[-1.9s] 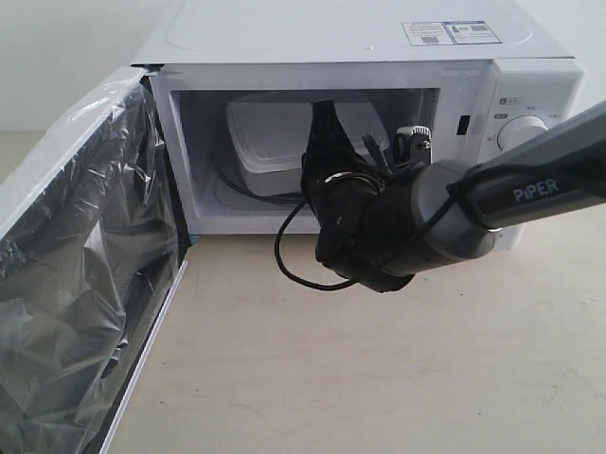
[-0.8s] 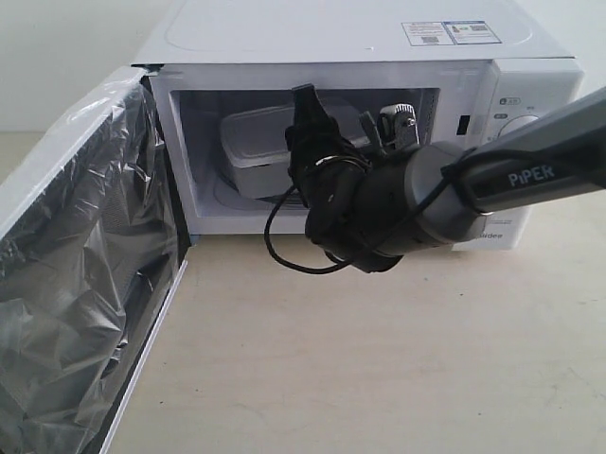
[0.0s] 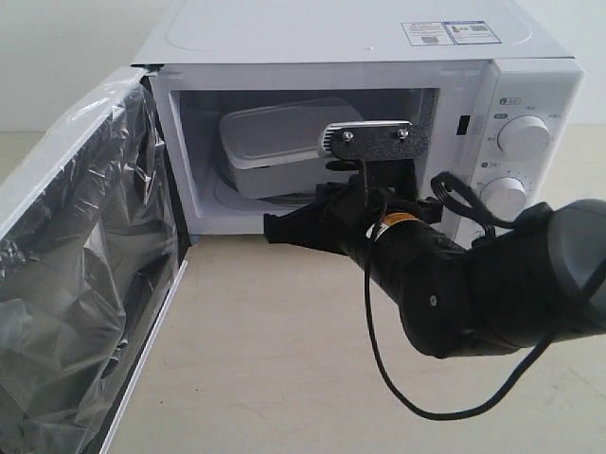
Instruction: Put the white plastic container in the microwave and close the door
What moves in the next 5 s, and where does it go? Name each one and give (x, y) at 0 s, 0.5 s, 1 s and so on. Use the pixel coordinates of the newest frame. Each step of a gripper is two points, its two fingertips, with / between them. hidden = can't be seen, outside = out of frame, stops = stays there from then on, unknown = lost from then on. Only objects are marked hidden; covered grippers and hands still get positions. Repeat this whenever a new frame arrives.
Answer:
white microwave door: (76, 279) (76, 279) (76, 279) (76, 279) (76, 279) (76, 279) (83, 281) (88, 283) stops
robot's right gripper: (322, 193)/(322, 193) (301, 179)/(301, 179) (287, 175)/(287, 175) (311, 152)/(311, 152) (321, 156)/(321, 156) (366, 214)/(366, 214) (432, 224)/(432, 224) (449, 242)/(449, 242) (447, 256)/(447, 256) (444, 265)/(444, 265) (443, 268)/(443, 268)

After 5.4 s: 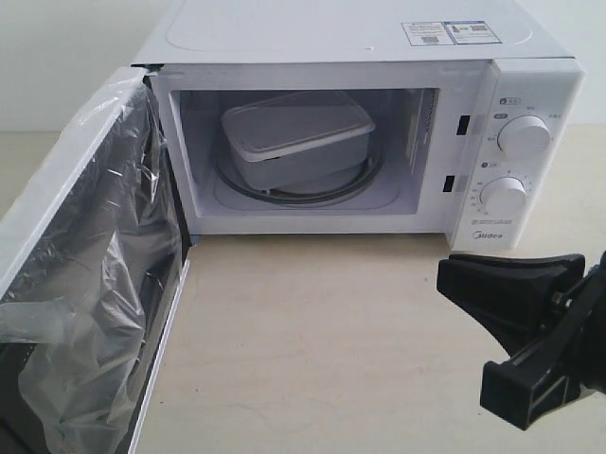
white microwave door: (89, 283) (137, 282) (208, 279) (256, 264) (285, 237) (309, 211) (312, 196) (312, 187) (310, 179) (310, 176) (309, 169)
robot's left gripper: outside (32, 274)/(34, 274) (143, 293)/(145, 293) (231, 248)/(234, 248) (265, 192)/(267, 191) (273, 157)/(275, 157) (208, 102)/(211, 103) (170, 133)/(173, 134) (154, 129)/(157, 130) (151, 134)/(154, 135) (151, 136)/(154, 137)
robot's right gripper: (442, 271)/(442, 271) (445, 262)/(445, 262) (447, 190)/(447, 190) (442, 166)/(442, 166) (441, 145)/(441, 145) (435, 155)/(435, 155) (418, 161)/(418, 161) (435, 143)/(435, 143) (438, 150)/(438, 150) (413, 115)/(413, 115) (431, 112)/(431, 112)

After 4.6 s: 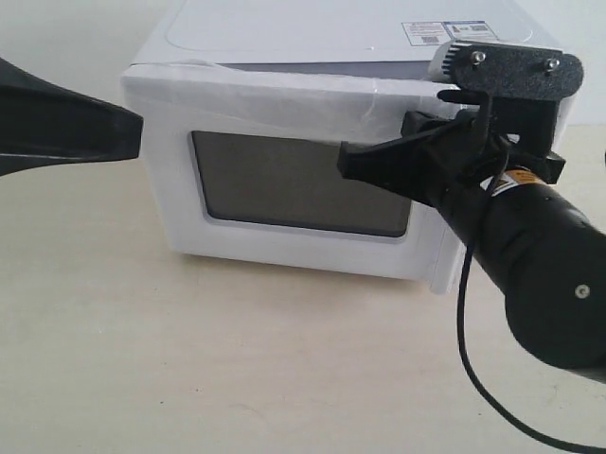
white microwave door: (310, 176) (309, 167) (308, 164) stops
robot's left gripper: (151, 136)/(154, 137) (151, 136)/(154, 138) (151, 136)/(154, 138) (151, 139)/(154, 140) (73, 84)/(75, 86) outside outside outside outside outside outside
robot's right gripper: (409, 121)/(409, 121) (440, 107)/(440, 107) (422, 87)/(422, 87) (407, 89)/(407, 89) (471, 103)/(471, 103) outside outside stops

